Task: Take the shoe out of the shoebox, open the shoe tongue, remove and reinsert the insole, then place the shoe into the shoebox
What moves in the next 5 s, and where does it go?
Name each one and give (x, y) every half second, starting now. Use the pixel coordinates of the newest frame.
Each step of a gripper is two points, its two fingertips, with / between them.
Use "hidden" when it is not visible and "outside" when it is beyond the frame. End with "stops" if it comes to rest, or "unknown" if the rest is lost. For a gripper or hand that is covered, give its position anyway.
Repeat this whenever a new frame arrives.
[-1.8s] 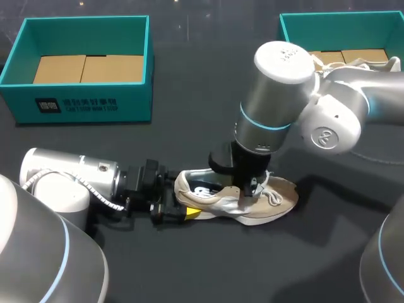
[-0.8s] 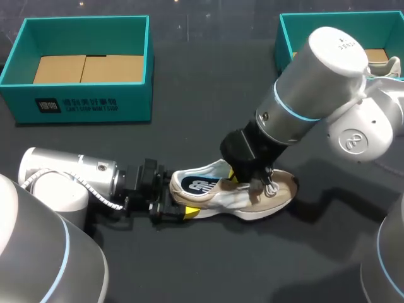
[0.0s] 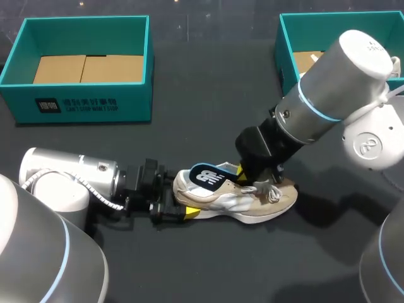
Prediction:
black and blue insole: (235, 189) (221, 184) (214, 181) (212, 181) (212, 181) (212, 181) (212, 181) (211, 181) (211, 181) (210, 180) (200, 175)
robot's right gripper: (240, 181)/(239, 180) (224, 173)/(224, 173) (215, 175)/(213, 170) (215, 180)/(209, 162) (210, 174)/(205, 159) (207, 178)/(204, 166) (206, 176)/(203, 164) (203, 175)/(201, 166) (197, 181)/(194, 174) (192, 181)/(192, 179) (179, 174)/(179, 173)

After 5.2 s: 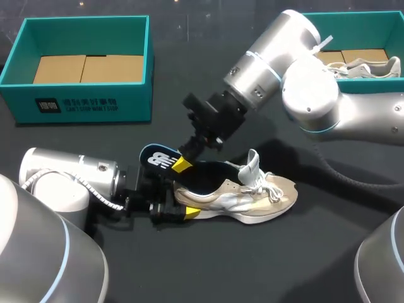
black and blue insole: (194, 172) (185, 157) (185, 136) (195, 128) (216, 145) (237, 161) (255, 173) (264, 176) stops
robot's left gripper: (199, 185)/(199, 211) (199, 185)/(199, 211) (199, 185)/(199, 211) (199, 185)/(199, 211) (199, 185)/(199, 211) (199, 185)/(199, 211) (199, 185)/(199, 211) (199, 185)/(199, 211) (199, 185)/(199, 211) (193, 184)/(194, 211) (180, 181)/(180, 209)
robot's right gripper: (174, 172)/(174, 171) (157, 145)/(156, 144) (164, 141)/(163, 140) (190, 115)/(189, 114) (211, 132)/(210, 131) (231, 150)/(230, 149) (245, 157)/(245, 155) (254, 158)/(253, 157) stops

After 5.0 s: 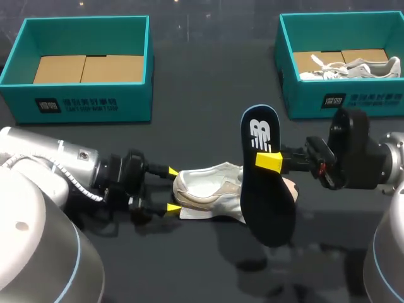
robot's left gripper: (180, 181)/(180, 209) (177, 177)/(177, 205) (179, 178)/(177, 207) (183, 170)/(181, 199) (192, 171)/(187, 201) (191, 172)/(186, 202) (201, 157)/(197, 188) (212, 155)/(210, 184) (218, 168)/(217, 187) (221, 181)/(221, 182) (221, 180)/(221, 181)

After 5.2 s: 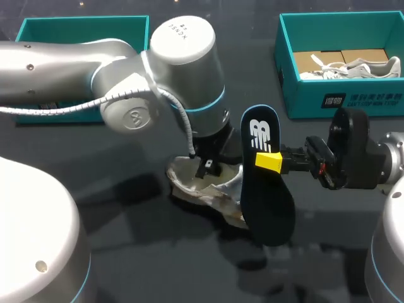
beige and white sneaker: (224, 194) (214, 190) (209, 186) (209, 189) (210, 192) (214, 191) stops
robot's left gripper: (220, 175)/(219, 176) (213, 173)/(213, 174) (213, 163)/(212, 163) (218, 172)/(216, 172) (219, 176)/(218, 176) (221, 177)/(220, 177) (227, 180)/(226, 180) (235, 178)/(225, 178) (252, 163)/(223, 166) (256, 123)/(223, 140) (243, 109)/(217, 133)

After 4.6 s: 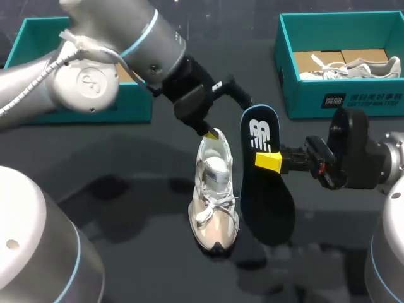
black and blue insole: (266, 177) (266, 176) (278, 166) (286, 153) (280, 138) (272, 121) (263, 104) (258, 108) (254, 111) (252, 112) (245, 109)
robot's left gripper: (251, 118)/(220, 137) (244, 103)/(220, 128) (241, 90)/(225, 116) (229, 86)/(220, 114) (233, 88)/(226, 119) (236, 90)/(228, 121) (247, 89)/(238, 121) (249, 89)/(240, 118) (256, 100)/(251, 113) (255, 105)/(253, 112) (250, 106)/(250, 108)
robot's right gripper: (255, 159)/(254, 158) (255, 159)/(254, 158) (270, 146)/(270, 146) (275, 129)/(275, 129) (278, 101)/(278, 101) (273, 91)/(273, 92) (254, 74)/(254, 76) (249, 78)/(248, 80) (245, 84)/(245, 86) (245, 85)/(244, 87) (245, 81)/(244, 89)

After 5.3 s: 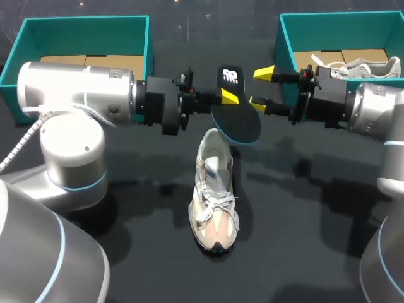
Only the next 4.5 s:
black and blue insole: (235, 106) (223, 96) (211, 86) (213, 76) (211, 79) (209, 88) (211, 98) (214, 103) (217, 105) (218, 105)
robot's left gripper: (237, 103)/(237, 105) (216, 104)/(216, 106) (214, 93)/(214, 95) (215, 85)/(215, 87) (213, 84)/(213, 85) (212, 88)/(212, 88) (213, 94)/(213, 93) (217, 94)/(217, 92) (220, 95)/(221, 93) (221, 95)/(221, 93)
robot's right gripper: (254, 76)/(250, 97) (264, 72)/(258, 104) (264, 72)/(258, 104) (264, 72)/(258, 104) (264, 72)/(258, 104) (264, 72)/(258, 104) (264, 72)/(258, 104) (264, 72)/(258, 104) (262, 71)/(264, 100) (258, 50)/(271, 81)

